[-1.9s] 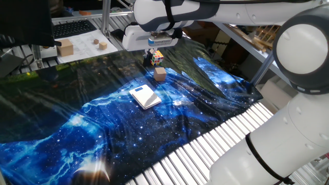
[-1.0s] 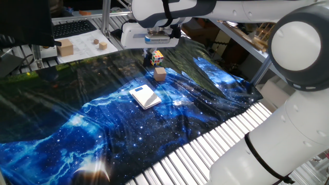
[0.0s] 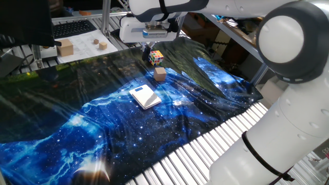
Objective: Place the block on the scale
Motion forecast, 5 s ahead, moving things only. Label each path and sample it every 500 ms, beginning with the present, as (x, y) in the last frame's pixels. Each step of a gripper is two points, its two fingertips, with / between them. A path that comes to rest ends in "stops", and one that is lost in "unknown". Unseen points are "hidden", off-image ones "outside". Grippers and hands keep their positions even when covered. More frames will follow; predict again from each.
robot gripper: (144, 60)/(146, 61) (145, 59)/(147, 59) (145, 57)/(147, 58) (146, 56)/(148, 57) (145, 55)/(148, 56) (145, 55)/(147, 56) (145, 55)/(147, 56) (146, 56)/(148, 56) (147, 56)/(149, 56) (149, 56)/(151, 57) (152, 56)/(154, 57)

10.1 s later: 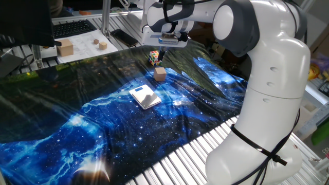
robot gripper: (159, 60)/(161, 61) (159, 62)/(161, 62) (159, 64)/(161, 65) (159, 66)/(161, 66) (159, 67)/(162, 67) (160, 68)/(162, 68) (159, 68)/(162, 68) (159, 68)/(163, 68) (154, 69)/(168, 67) stops

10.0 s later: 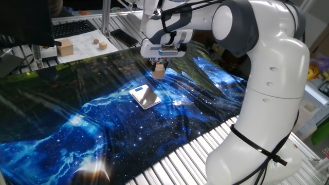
wooden block: (159, 71) (158, 72) (157, 72) (157, 72) (156, 74) (154, 76) (152, 78) (150, 81) (148, 85) (148, 88) (148, 90)
robot gripper: (153, 71)/(165, 70) (152, 71)/(164, 70) (151, 72)/(163, 70) (151, 72)/(163, 69) (150, 74)/(162, 71) (148, 76)/(160, 73) (146, 78)/(158, 75) (143, 81)/(156, 77) (141, 85)/(154, 81) (142, 88)/(154, 84) (142, 90)/(154, 86)

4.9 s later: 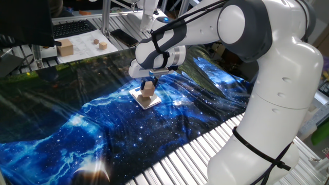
robot gripper: (142, 89)/(154, 86) (142, 90)/(154, 87) (142, 90)/(154, 87) (142, 90)/(154, 87) (142, 90)/(154, 87) (142, 90)/(154, 87) (142, 90)/(154, 87) (141, 90)/(155, 87) (139, 90)/(157, 88) (139, 89)/(158, 87) (140, 84)/(160, 83)

